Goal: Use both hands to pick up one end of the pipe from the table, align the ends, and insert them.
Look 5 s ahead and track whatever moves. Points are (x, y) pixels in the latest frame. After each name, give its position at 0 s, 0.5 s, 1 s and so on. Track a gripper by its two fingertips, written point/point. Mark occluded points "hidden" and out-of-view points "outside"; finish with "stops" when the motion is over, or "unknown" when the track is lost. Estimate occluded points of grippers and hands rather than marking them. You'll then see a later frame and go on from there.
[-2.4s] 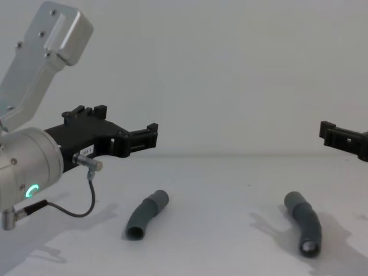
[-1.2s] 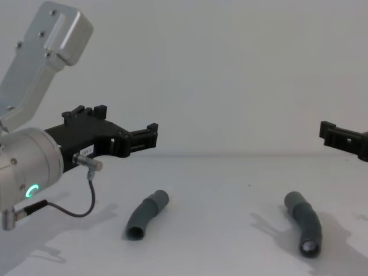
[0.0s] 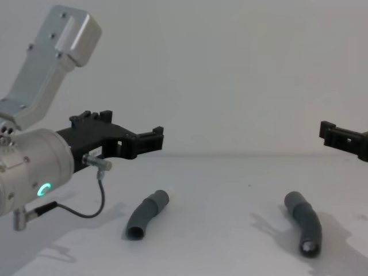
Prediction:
left gripper: (159, 135)/(107, 118) (175, 156)/(122, 143) (188, 180)/(134, 167) (188, 192)/(134, 177) (187, 203)/(133, 191) (185, 206)/(131, 196) (182, 207)/(129, 199) (182, 209)/(129, 199) (182, 213)/(129, 201) (176, 213)/(136, 204) (167, 213)/(145, 207)

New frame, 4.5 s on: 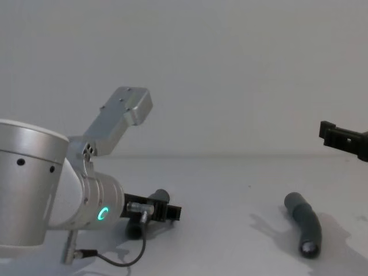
gray hose with white connector: (149, 210) (150, 210) (151, 207) (154, 191) (161, 165) (173, 154) (174, 170) (161, 187) (154, 191) (155, 188) (157, 187)
left gripper: (176, 213)/(136, 204) (167, 213)/(145, 207) (164, 209)/(149, 205) (166, 192)/(152, 187) (174, 168)/(161, 162) (186, 158)/(173, 149) (187, 176)/(175, 162) (173, 193)/(162, 178) (164, 196)/(155, 180) (165, 194)/(156, 178) (166, 192)/(157, 176)
right gripper: (325, 130)/(367, 124) (325, 130)/(367, 124) (325, 130)/(367, 124) (325, 130)/(367, 124) (325, 130)/(367, 124) (325, 130)/(367, 124) (325, 130)/(367, 124) (325, 130)/(367, 124) (325, 130)/(367, 124) (325, 130)/(367, 124) (320, 136)/(367, 130)

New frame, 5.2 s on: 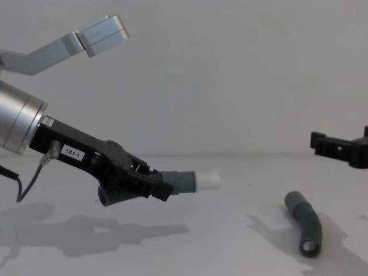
right gripper: (316, 141)/(367, 134) (302, 169)/(355, 158) (296, 183)/(348, 172) (297, 194)/(349, 182) (295, 204)/(345, 191) (288, 210)/(337, 195) (288, 211)/(336, 196) (289, 214)/(337, 200) (290, 217)/(335, 203) (295, 221)/(323, 211) (298, 219)/(311, 212)

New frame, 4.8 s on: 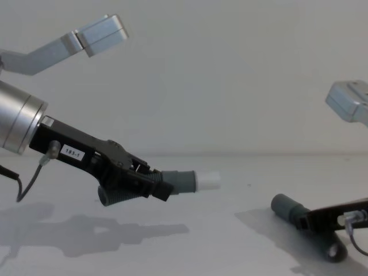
gray hose with wide cuff: (309, 225) (306, 214) (299, 179) (292, 144) (287, 129) (291, 130) (294, 144) (295, 161) (296, 175) (288, 183) (283, 186)
right gripper: (300, 223)/(313, 216) (296, 213)/(309, 206) (289, 179)/(303, 170) (282, 144)/(297, 134) (279, 132)/(289, 118) (288, 137)/(292, 118) (292, 151)/(293, 131) (293, 168)/(292, 147) (293, 182)/(291, 160) (286, 191)/(283, 169) (281, 193)/(279, 172)

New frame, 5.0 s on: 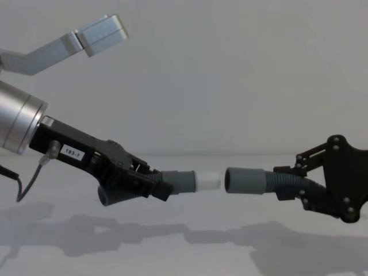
gray hose with wide cuff: (283, 186) (282, 189) (281, 190) (280, 189) (278, 188) (279, 190) (279, 193) (277, 193) (274, 191) stops
right gripper: (281, 193)/(279, 172) (280, 196)/(278, 175) (279, 197)/(277, 176) (277, 196)/(276, 176) (276, 195)/(275, 175) (277, 197)/(275, 178) (277, 200)/(276, 181) (275, 200)/(273, 181) (272, 197)/(271, 179) stops

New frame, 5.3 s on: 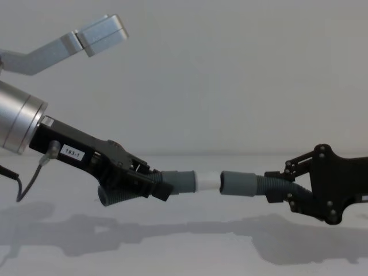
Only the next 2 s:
gray hose with wide cuff: (273, 189) (269, 188) (267, 187) (265, 190) (262, 195)
right gripper: (270, 195)/(269, 177) (267, 194)/(266, 175) (265, 194)/(264, 174) (262, 197)/(261, 177) (260, 202)/(259, 182)

